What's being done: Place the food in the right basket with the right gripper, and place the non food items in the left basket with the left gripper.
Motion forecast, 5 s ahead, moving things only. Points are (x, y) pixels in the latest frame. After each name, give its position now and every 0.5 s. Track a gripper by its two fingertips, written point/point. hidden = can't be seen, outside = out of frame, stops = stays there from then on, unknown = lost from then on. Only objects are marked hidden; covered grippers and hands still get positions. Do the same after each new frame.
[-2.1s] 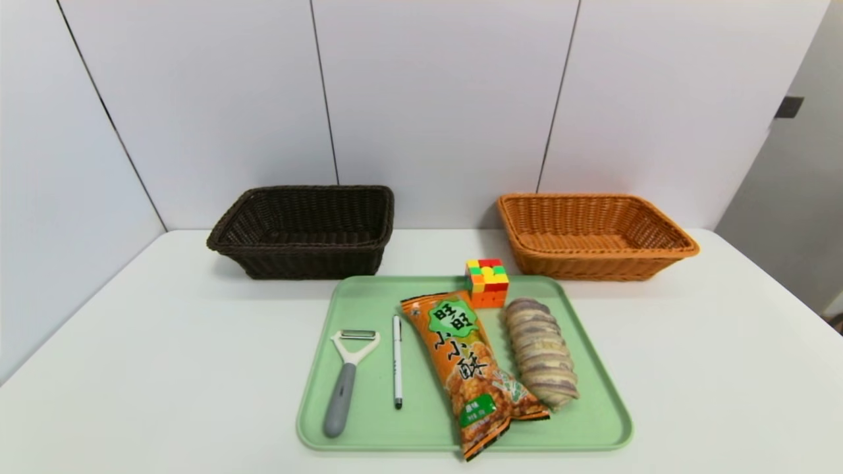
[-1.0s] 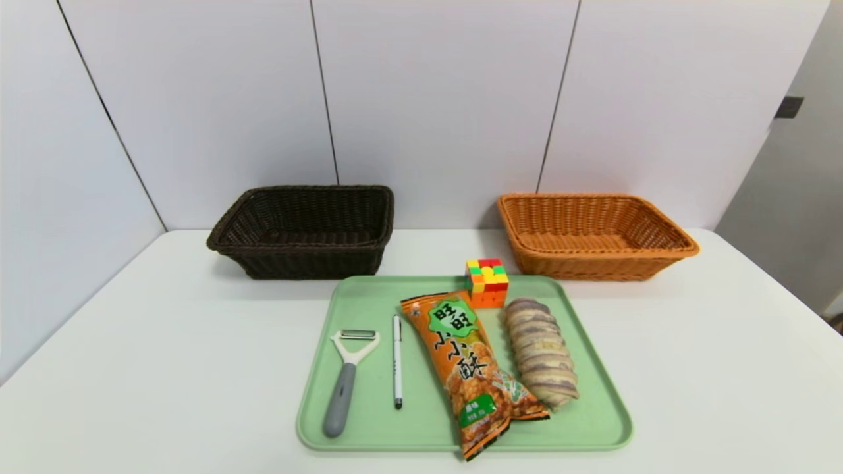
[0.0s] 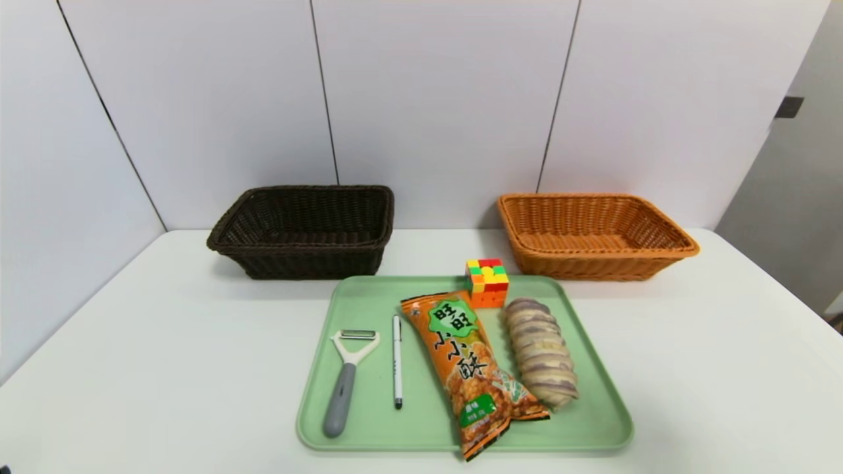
orange snack bag: (468, 369) (468, 369) (468, 369) (468, 369) (468, 369) (468, 369) (468, 369) (469, 369) (471, 350) (479, 247) (536, 154)
robot's left gripper: outside outside/(39, 394) (78, 309)/(155, 316) (147, 299)/(220, 299) (158, 307)/(232, 302) (166, 298)/(243, 294) (177, 307)/(252, 305) (184, 306)/(259, 304) (187, 306)/(261, 306) (191, 312)/(265, 312) (199, 314)/(273, 317)
robot's right gripper: outside (610, 259)/(680, 261) (509, 339)/(588, 317) (451, 342)/(527, 316) (443, 357)/(512, 330) (436, 365)/(500, 339) (429, 370)/(491, 344) (442, 367)/(482, 349) (456, 358)/(473, 350) (439, 253)/(456, 250) (522, 131)/(537, 135)

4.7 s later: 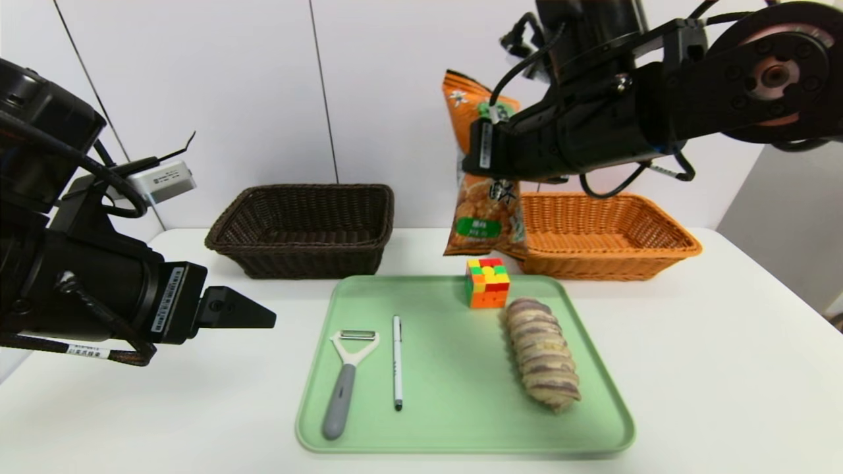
orange snack bag: (485, 169) (581, 141) (586, 161) (585, 182) (585, 198) (587, 214) (591, 217) (594, 219) stops
robot's left gripper: (196, 315)/(269, 317) (205, 316)/(279, 321) (206, 319)/(280, 325) (206, 320)/(279, 326) (203, 323)/(277, 329) (201, 321)/(276, 326) (211, 309)/(285, 303) (221, 276)/(293, 256) (223, 264)/(297, 246) (224, 283)/(299, 270) (214, 285)/(290, 271)
robot's right gripper: (463, 175)/(479, 176) (567, 133)/(581, 136) (592, 164)/(602, 172) (583, 176)/(589, 187) (586, 192)/(591, 203) (580, 186)/(594, 214) (584, 181)/(604, 220) (587, 163)/(616, 206) (582, 151)/(624, 194) (540, 211)/(604, 238) (521, 297)/(594, 304)

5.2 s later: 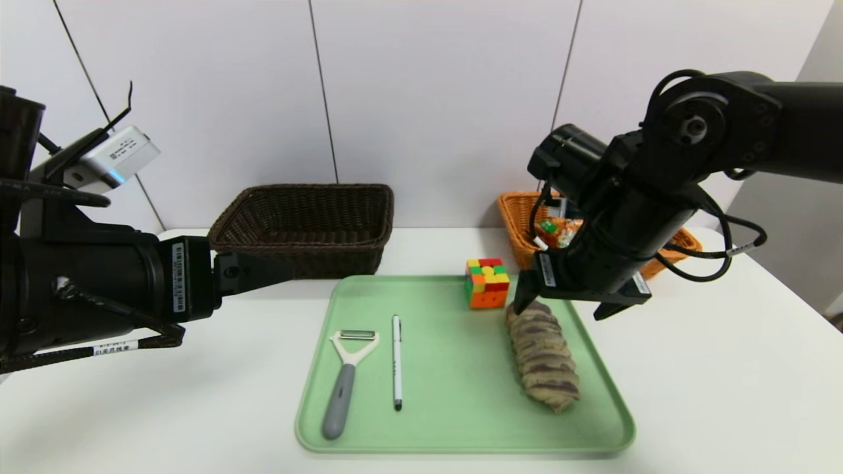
striped bread roll: (541, 353) (541, 353) (542, 353) (542, 353) (545, 346) (549, 320) (556, 249) (563, 157) (550, 192) (546, 210) (546, 215)
robot's left gripper: (211, 284)/(287, 270) (207, 285)/(283, 271) (199, 292)/(275, 279) (192, 296)/(267, 283) (192, 296)/(268, 284) (200, 299)/(276, 287) (211, 302)/(286, 292) stops
robot's right gripper: (523, 314)/(596, 316) (514, 337)/(584, 336) (510, 342)/(579, 340) (512, 337)/(561, 336) (533, 335)/(539, 335) (537, 306)/(543, 306) (540, 205)/(546, 206) (565, 137)/(570, 139) (552, 177)/(556, 179) (547, 196)/(555, 199) (537, 192)/(571, 203)

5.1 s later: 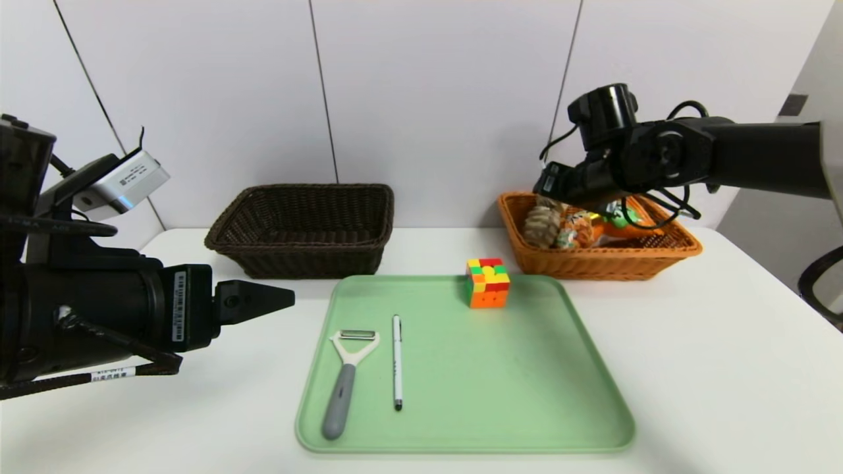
robot's left gripper: (213, 303)/(289, 296) (215, 294)/(290, 289) (243, 269)/(319, 265) (321, 252)/(403, 246) (427, 275)/(512, 255) (454, 293)/(532, 284) (471, 288)/(545, 288) (477, 297)/(547, 303) (467, 293)/(533, 297) (465, 286)/(530, 289) (464, 273)/(526, 275)
robot's right gripper: (541, 191)/(581, 203) (576, 159)/(632, 176) (639, 131)/(717, 149) (713, 226)/(811, 245) (779, 299)/outside (795, 322)/outside (813, 347)/outside (809, 355)/outside (798, 348)/outside stops

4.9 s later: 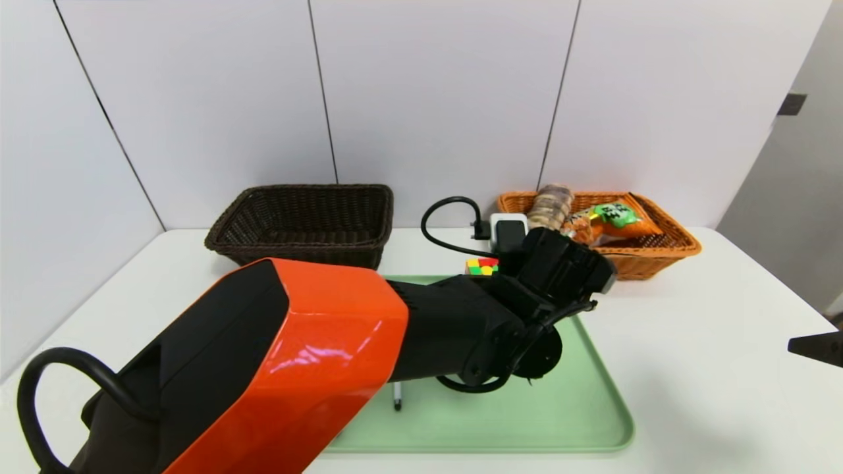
multicolored puzzle cube: (487, 283) (487, 283) (487, 283) (488, 280) (483, 250) hidden (333, 172) (263, 183) (267, 207) (272, 224) (270, 223)
robot's left gripper: (465, 275)/(527, 276) (461, 268)/(520, 270) (468, 274)/(504, 276) (469, 274)/(502, 275) (466, 246)/(502, 247) (427, 202)/(470, 207) (307, 155)/(345, 155) (248, 184)/(281, 182) (258, 209)/(287, 207) (262, 223)/(290, 222) (264, 226)/(292, 225)
robot's right gripper: (794, 350)/outside (789, 351)/outside (782, 346)/outside (780, 347)/outside (777, 346)/outside (772, 348)/outside (758, 335)/outside (743, 321)/(840, 350) stops

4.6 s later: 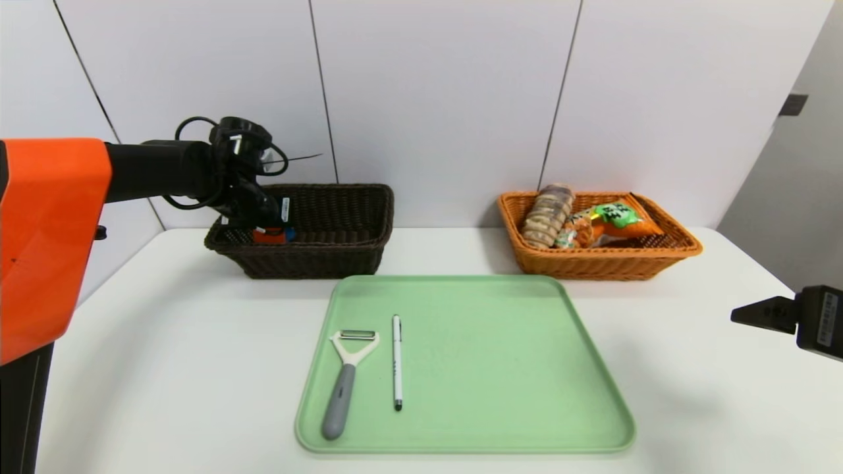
robot's left gripper: (263, 224)/(291, 223) (264, 226)/(292, 225) (255, 208)/(284, 208) (248, 209)/(283, 209) (243, 198)/(289, 198) (249, 174)/(308, 177) (237, 251)/(316, 245) (251, 307)/(336, 294) (272, 351)/(359, 343) (290, 370)/(375, 367) (346, 344)/(426, 339)

